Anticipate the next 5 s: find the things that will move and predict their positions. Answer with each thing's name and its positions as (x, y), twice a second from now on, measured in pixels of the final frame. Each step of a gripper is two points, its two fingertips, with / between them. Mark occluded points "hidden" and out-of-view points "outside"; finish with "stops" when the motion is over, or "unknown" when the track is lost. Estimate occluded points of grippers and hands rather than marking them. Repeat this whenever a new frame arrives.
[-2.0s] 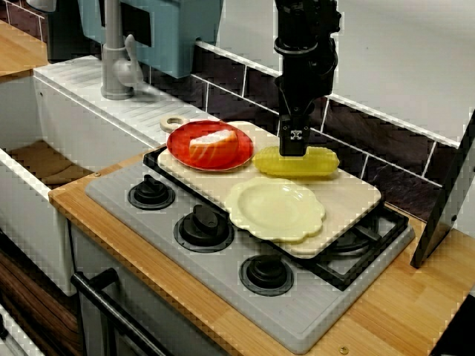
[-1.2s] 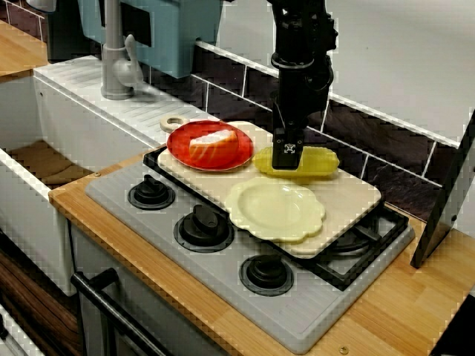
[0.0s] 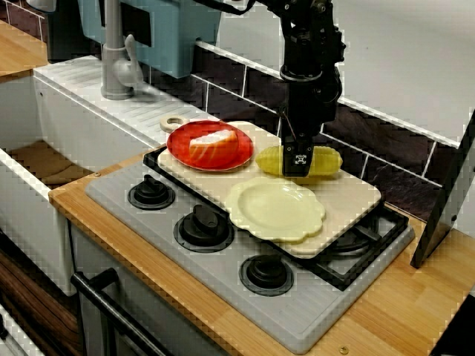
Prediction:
yellow toy corn cob: (299, 161) (296, 159) (285, 145) (271, 146) (267, 172) (268, 177) (269, 184) (269, 195) stops
black robot gripper: (296, 175)/(298, 152) (290, 171)/(293, 150) (276, 157)/(282, 137) (259, 161)/(268, 140) (253, 189)/(266, 165) (254, 194)/(266, 170) (254, 202)/(266, 177) (251, 207)/(268, 173) (247, 209)/(266, 174) (242, 177)/(255, 144) (213, 149)/(217, 122)

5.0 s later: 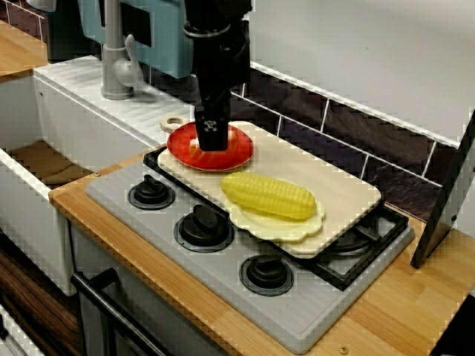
orange and white toy sushi: (214, 147) (214, 147) (214, 147) (214, 147) (214, 148) (215, 150) (218, 149) (220, 148) (223, 148) (229, 144) (245, 133)
black robot gripper: (213, 149)/(217, 122) (220, 150)/(214, 123) (227, 152)/(211, 125) (226, 153)/(205, 128) (223, 158)/(200, 134) (222, 165)/(199, 140) (228, 161)/(205, 137) (231, 160)/(208, 135) (232, 163)/(209, 136) (237, 157)/(218, 138) (254, 146)/(237, 127)

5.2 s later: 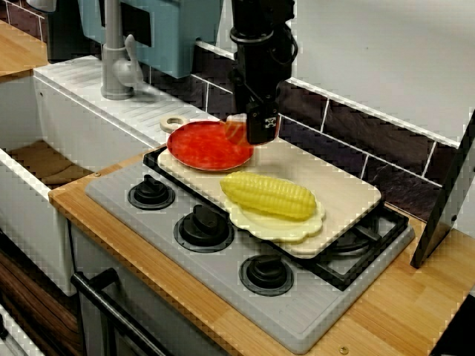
orange and white toy sushi: (252, 129) (283, 136) (310, 149) (313, 161) (315, 168) stops
black robot gripper: (261, 141)/(244, 122) (291, 149)/(278, 130) (317, 164)/(307, 144) (316, 174)/(305, 148) (310, 172)/(300, 144) (298, 155)/(291, 129) (287, 152)/(284, 123) (277, 163)/(280, 131) (266, 174)/(275, 139) (271, 195)/(279, 161) (269, 214)/(277, 179)

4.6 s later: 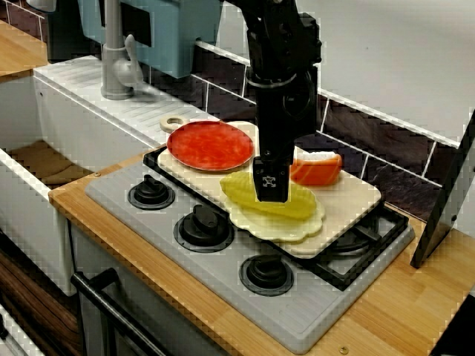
yellow toy corn cob: (269, 196) (269, 197) (269, 196) (261, 188) (244, 145) (213, 109) (204, 117) (203, 132) (205, 137) (206, 140) (207, 142)
black robot gripper: (272, 200)/(280, 165) (269, 217)/(277, 182) (270, 217)/(275, 189) (263, 207)/(266, 181) (248, 162)/(244, 139) (221, 125)/(210, 105) (215, 132)/(199, 112) (216, 146)/(197, 126) (219, 150)/(199, 128) (223, 150)/(201, 126) (227, 148)/(205, 125)

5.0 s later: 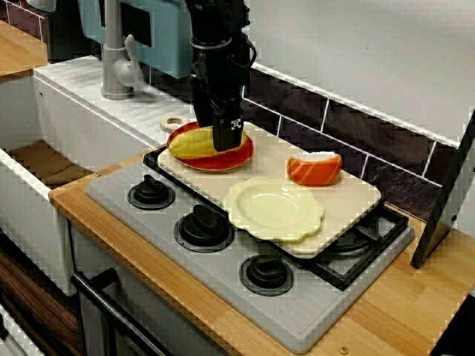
orange and white toy sushi: (315, 168) (315, 168) (315, 168) (315, 168) (315, 168) (315, 168) (315, 168) (315, 168) (316, 168) (313, 171) (297, 145)
black robot gripper: (227, 148)/(205, 125) (238, 147)/(218, 124) (264, 152)/(247, 127) (294, 147)/(277, 121) (314, 144)/(295, 118) (317, 157)/(298, 130) (321, 170)/(302, 142) (320, 178)/(302, 150) (320, 180)/(305, 157) (317, 182)/(302, 162) (301, 155)/(286, 136)

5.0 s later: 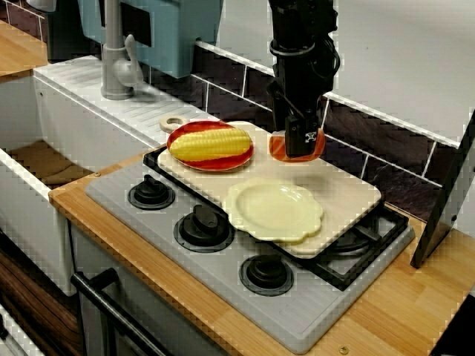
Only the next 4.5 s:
orange and white toy sushi: (297, 145) (284, 140) (276, 159) (272, 176) (271, 192) (270, 205) stops
black robot gripper: (301, 155)/(286, 136) (285, 148)/(273, 130) (276, 170)/(268, 148) (271, 183)/(265, 157) (269, 189)/(263, 159) (267, 192)/(260, 159) (262, 180)/(253, 150) (254, 167)/(242, 139) (245, 153)/(228, 126) (237, 141)/(217, 116)

